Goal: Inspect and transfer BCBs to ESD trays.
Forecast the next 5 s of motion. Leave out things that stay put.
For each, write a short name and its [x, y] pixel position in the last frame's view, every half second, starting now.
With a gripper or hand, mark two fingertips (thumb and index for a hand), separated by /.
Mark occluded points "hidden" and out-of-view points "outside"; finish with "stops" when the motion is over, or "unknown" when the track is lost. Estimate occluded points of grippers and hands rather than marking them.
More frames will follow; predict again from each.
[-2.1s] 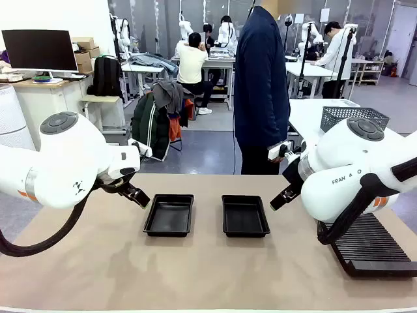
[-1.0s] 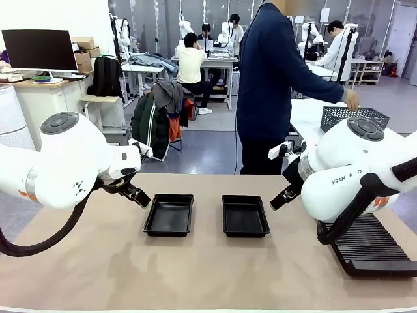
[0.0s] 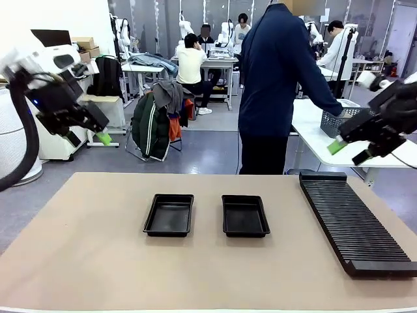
green circuit board: hidden hidden [344, 81] [342, 82] [340, 84] [339, 85] [339, 84] [338, 81] [334, 82] [338, 83] [338, 85]
hand on the left: [351, 117]/[352, 123] [348, 97]/[351, 102] [345, 77]/[349, 82] [337, 83]/[339, 87] [329, 90]/[330, 93] [322, 94]/[323, 97] [325, 87]/[326, 90] [330, 80]/[332, 83] [334, 81]/[337, 85] [341, 82]/[342, 86] [339, 85]/[341, 89]
hand on the right: outside outside [332, 76]/[339, 74] [332, 79]/[341, 74] [331, 83]/[344, 74] [331, 86]/[346, 74] [330, 85]/[345, 75] [330, 80]/[339, 77] [328, 81]/[334, 81] stops
robot's left gripper: [108, 143]/[80, 145] [95, 129]/[67, 137] [88, 125]/[61, 138] [83, 121]/[55, 134] [79, 114]/[50, 128] [79, 112]/[49, 125] [76, 106]/[46, 119] [74, 105]/[43, 117] [73, 106]/[41, 119] [72, 106]/[38, 117] [70, 105]/[36, 115]
robot's right gripper: [354, 162]/[331, 150] [384, 150]/[361, 131] [391, 149]/[371, 125] [401, 143]/[381, 119] [415, 125]/[395, 101] outside/[401, 99] outside outside stops

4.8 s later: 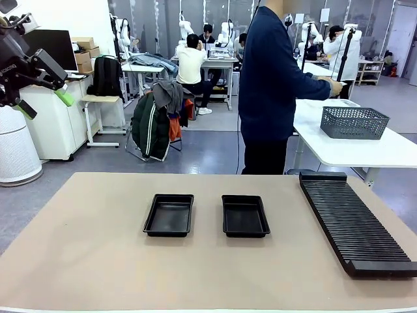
green circuit board: [339, 84] [338, 86] [337, 86] [336, 83] [335, 80] [333, 79] [327, 79] [306, 99] [300, 127] [329, 171] [346, 200]
hand on the left: [340, 84]/[341, 88] [338, 86]/[341, 91] [338, 86]/[340, 91] [338, 83]/[340, 87] [338, 80]/[340, 82] [335, 78]/[337, 80] [325, 77]/[328, 81] [302, 95]/[302, 103] [257, 140]/[253, 150] [232, 154]/[230, 159] [216, 161]/[215, 163]
hand on the right: [328, 82]/[334, 82] [327, 83]/[333, 83] [327, 84]/[333, 84] [327, 84]/[333, 83] [327, 84]/[334, 81] [326, 81]/[332, 79] [321, 73]/[327, 74] [305, 91]/[310, 93] [303, 121]/[309, 121] [331, 164]/[338, 164] [347, 193]/[354, 195]

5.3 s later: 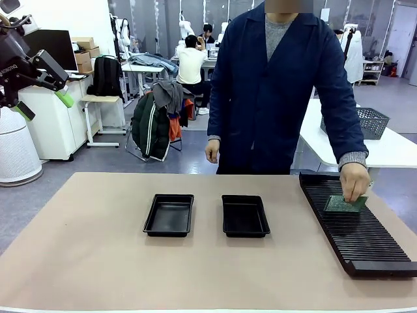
hand on the left: [214, 160]/[214, 163] [209, 163]/[208, 165] [205, 170]/[202, 173] [226, 172]/[222, 176] [253, 168]/[250, 170] [278, 154]/[273, 157] [289, 143]/[285, 148] [325, 112]/[320, 119] [358, 113]/[357, 119] [354, 117]/[354, 124] [357, 110]/[357, 116]
hand on the right: [347, 199]/[353, 201] [335, 173]/[344, 179] [292, 152]/[295, 154] [284, 143]/[286, 145] outside outside outside outside outside outside outside
robot's right gripper: outside outside outside outside [416, 126]/[398, 133] [383, 144]/[381, 161] [362, 163]/[367, 183] [350, 178]/[358, 199] [347, 188]/[354, 209] stops

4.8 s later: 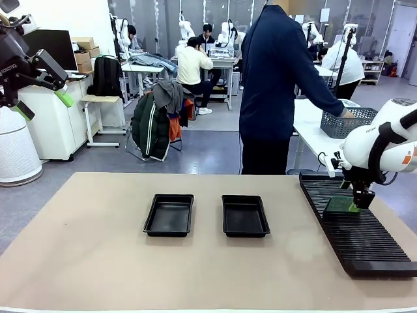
green circuit board: [346, 204] [346, 204] [346, 204] [346, 204] [346, 204] [346, 204] [345, 203] [347, 201] [354, 190] [382, 162] [401, 144]
green circuit board: hidden [351, 102] [334, 88] stops
hand on the left: [354, 117]/[354, 124] [360, 98]/[362, 103] [339, 83]/[341, 88] [335, 82]/[338, 91] [322, 96]/[321, 99] [321, 96]/[320, 99] [324, 89]/[324, 93] [330, 86]/[332, 89] [335, 84]/[337, 88] stops
hand on the right: outside outside [326, 78]/[332, 78] [327, 83]/[336, 80] [326, 87]/[343, 74] [326, 86]/[343, 74] [326, 87]/[335, 85] [324, 84]/[331, 83] [323, 83]/[329, 82] [323, 83]/[329, 82] [320, 84]/[326, 84]
robot's right gripper: [344, 190]/[351, 210] [343, 189]/[351, 210] [344, 193]/[350, 210] [344, 196]/[349, 209] [346, 198]/[349, 206] [347, 202]/[348, 205] [348, 203]/[349, 204] [349, 203]/[349, 203] [357, 191]/[357, 191] [389, 160]/[390, 161] [412, 139]/[412, 139]

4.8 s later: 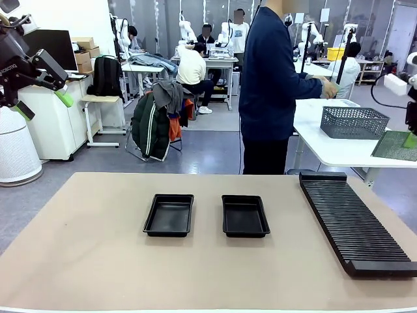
green circuit board: [399, 146] [403, 140] [404, 138] [404, 138] [380, 145] [344, 155] [294, 168] [272, 185] [251, 202] [236, 211] [234, 210]
green circuit board: [331, 89] [332, 83] [331, 82] [328, 84] [316, 93] [306, 104] [314, 123] [325, 153] [337, 182] [344, 200] [344, 201]
hand on the left: [334, 87]/[336, 93] [336, 82]/[339, 83] [335, 81]/[338, 81] [332, 84]/[335, 83] [317, 89]/[319, 95] [294, 102]/[294, 114] [255, 139]/[252, 147] [241, 146]/[240, 152] [227, 153]/[229, 157] [218, 157]/[222, 160] [216, 158]/[220, 161]
hand on the right: [323, 83]/[329, 83] [315, 84]/[321, 84] [311, 85]/[318, 84] [310, 85]/[317, 83] [307, 90]/[312, 91] [306, 98]/[310, 101] [318, 112]/[323, 112] outside outside outside outside
robot's right gripper: [407, 144]/[408, 145] [415, 137]/[415, 138] [413, 137]/[414, 138] [413, 137]/[414, 138] [400, 146]/[401, 147] [347, 156]/[347, 156] [289, 169]/[289, 168] [240, 181]/[240, 180] [231, 189]/[230, 188] [233, 212]/[232, 211] [232, 211]/[232, 211]

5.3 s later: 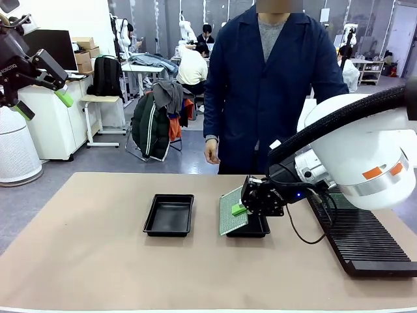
green circuit board: [235, 210] [236, 207] [239, 205] [217, 197] [192, 193] [173, 198] [166, 203] [164, 207] [164, 209] stops
hand on the left: [215, 160]/[219, 162] [215, 171]/[213, 174] [235, 175]/[231, 179] outside outside outside outside outside outside [329, 75]/[332, 80] [326, 76]/[330, 81]
robot's right gripper: [233, 212]/[233, 212] [234, 210]/[233, 209] [241, 208]/[241, 207] [216, 197]/[216, 197] [186, 189]/[185, 188] [170, 196]/[169, 196] [167, 204]/[167, 204] [164, 206]/[164, 206] [165, 209]/[164, 209] stops

